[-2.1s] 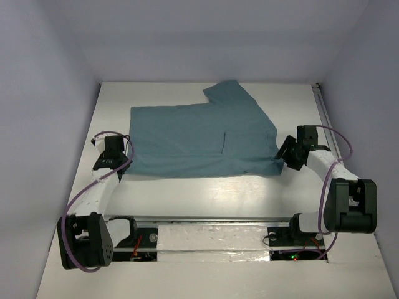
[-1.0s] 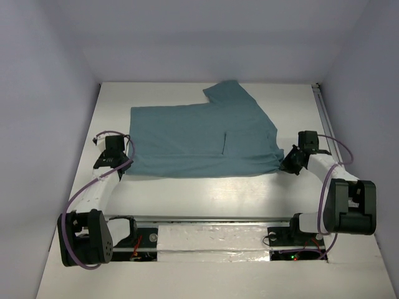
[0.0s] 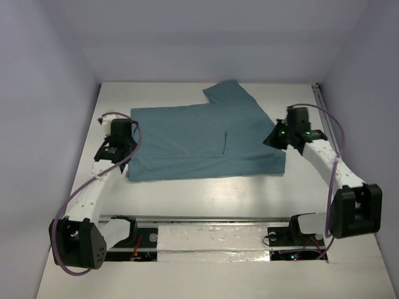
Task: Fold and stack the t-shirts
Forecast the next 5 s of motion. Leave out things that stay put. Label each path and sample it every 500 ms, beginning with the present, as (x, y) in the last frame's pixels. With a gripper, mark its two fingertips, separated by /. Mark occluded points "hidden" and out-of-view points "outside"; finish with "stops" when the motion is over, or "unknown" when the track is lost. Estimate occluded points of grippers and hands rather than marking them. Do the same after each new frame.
robot's left gripper: (127, 146)/(131, 144) (141, 161)/(144, 159) (124, 160)/(132, 154) (127, 160)/(133, 156) (131, 158)/(134, 156) (129, 150)/(131, 149) (126, 155)/(128, 154) (126, 137)/(144, 127) (182, 160)/(183, 160) (181, 174)/(182, 174) (181, 180)/(185, 178)
robot's right gripper: (264, 142)/(264, 142) (246, 161)/(246, 161) (249, 167)/(249, 167) (248, 168)/(248, 168) (248, 169)/(248, 169) (248, 169)/(248, 169) (248, 169)/(248, 169) (247, 156)/(254, 158) (244, 161)/(244, 161) (252, 179)/(252, 179) (262, 180)/(262, 180)

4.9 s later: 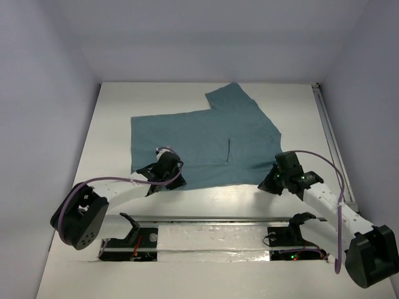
teal t-shirt: (211, 146) (211, 146) (212, 146) (215, 146) (224, 148) (228, 148) stops
robot's left gripper: (183, 182)/(185, 182) (178, 147)/(190, 143) (170, 144)/(181, 140) (159, 132)/(171, 128) (143, 128)/(154, 123) (141, 111)/(148, 108) (144, 119)/(150, 116) (146, 119)/(150, 117) (148, 118)/(149, 118) (148, 118)/(149, 117) (143, 113)/(144, 112)
robot's right gripper: (259, 186)/(259, 186) (282, 152)/(297, 162) (287, 160)/(292, 165) (296, 167)/(296, 167) (309, 166)/(317, 176) (283, 110)/(283, 110) (263, 82)/(263, 82) (254, 83)/(258, 91) (244, 87)/(246, 90) (247, 90)/(247, 90) (258, 74)/(258, 74)

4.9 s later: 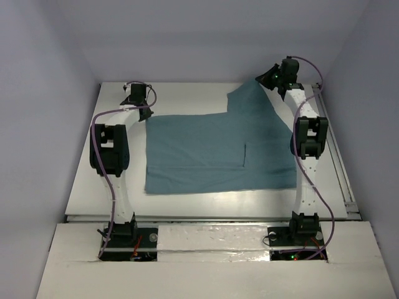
teal t-shirt: (228, 147) (226, 150) (224, 156) (225, 161) (226, 163) stops
robot's left gripper: (145, 117)/(146, 116) (141, 112)/(142, 111) (140, 116)/(141, 116) (137, 130)/(139, 130) (139, 132)/(141, 131) (136, 148)/(149, 143) (137, 139)/(147, 135) (140, 147)/(147, 144) (143, 157)/(152, 154) (147, 159)/(149, 158) (148, 158)/(150, 158)
robot's right gripper: (256, 79)/(256, 79) (260, 95)/(260, 95) (282, 119)/(282, 119) (289, 138)/(289, 138) (300, 150)/(300, 150) (294, 162)/(301, 170) (267, 148)/(267, 148) (257, 151)/(262, 153) (259, 144)/(264, 146) (261, 147)/(263, 148) (263, 152)/(263, 152)

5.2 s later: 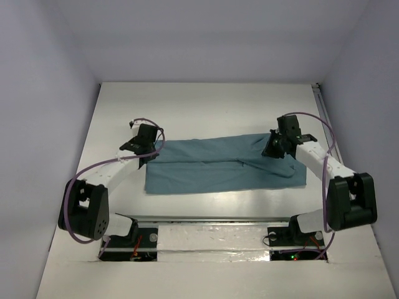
robot's left gripper: (148, 155)/(149, 155) (148, 148)/(153, 146) (150, 147)/(151, 146) (150, 149)/(155, 147) (149, 154)/(154, 153) (150, 160)/(153, 159) (147, 161)/(151, 160) (155, 139)/(162, 137) (149, 142)/(157, 139) stops
robot's right gripper: (263, 154)/(263, 154) (255, 174)/(256, 174) (257, 176)/(257, 176) (255, 174)/(255, 174) (254, 175)/(254, 175) (255, 175)/(255, 175) (259, 164)/(259, 164) (283, 132)/(287, 135) (283, 131)/(285, 134) (282, 132)/(283, 134) (288, 136)/(288, 136)

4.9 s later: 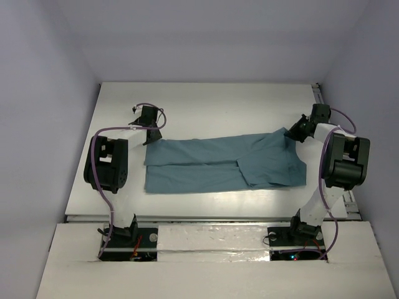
teal t-shirt: (226, 163) (227, 163) (227, 163) (227, 163) (227, 162) (230, 162) (230, 162) (225, 153) (210, 140) (198, 132) (208, 143)
robot's left gripper: (149, 140)/(155, 137) (148, 140)/(154, 137) (146, 141)/(153, 138) (163, 132)/(170, 130) (162, 135)/(170, 133) (155, 135)/(162, 132) (156, 126)/(163, 123) (167, 120)/(173, 118) (159, 119)/(168, 117) (157, 115)/(165, 113) (160, 118)/(167, 116)
robot's right gripper: (285, 134)/(285, 134) (292, 142)/(292, 142) (295, 132)/(300, 138) (291, 127)/(293, 130) (292, 132)/(292, 132) (301, 128)/(303, 132) (276, 133)/(276, 133) (257, 145)/(257, 145) (209, 101)/(214, 104) (198, 153)/(200, 154) (188, 176)/(189, 177)

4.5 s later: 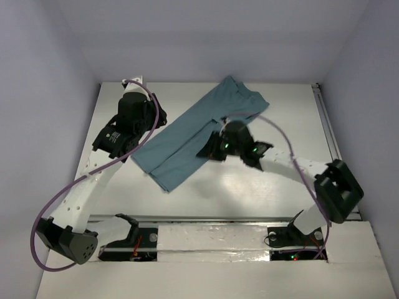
teal t-shirt: (198, 132) (208, 143) (217, 153) (223, 159) (223, 159) (223, 159) (223, 159) (222, 159) (215, 156) stops
robot's left gripper: (157, 115)/(165, 113) (160, 118)/(167, 116) (168, 127)/(175, 125) (185, 121)/(194, 120) (199, 119)/(205, 118) (203, 119)/(205, 118) (184, 116)/(191, 113) (210, 123)/(211, 123) (194, 121)/(199, 119) (163, 129)/(174, 125) (164, 188)/(172, 186)
robot's right gripper: (198, 153)/(200, 154) (188, 176)/(188, 177) (226, 195)/(226, 195) (246, 195)/(251, 197) (264, 152)/(265, 153) (262, 114)/(271, 121) (261, 109)/(268, 115) (261, 112)/(266, 117) (254, 103)/(256, 105) (248, 99)/(252, 104) (246, 169)/(252, 173)

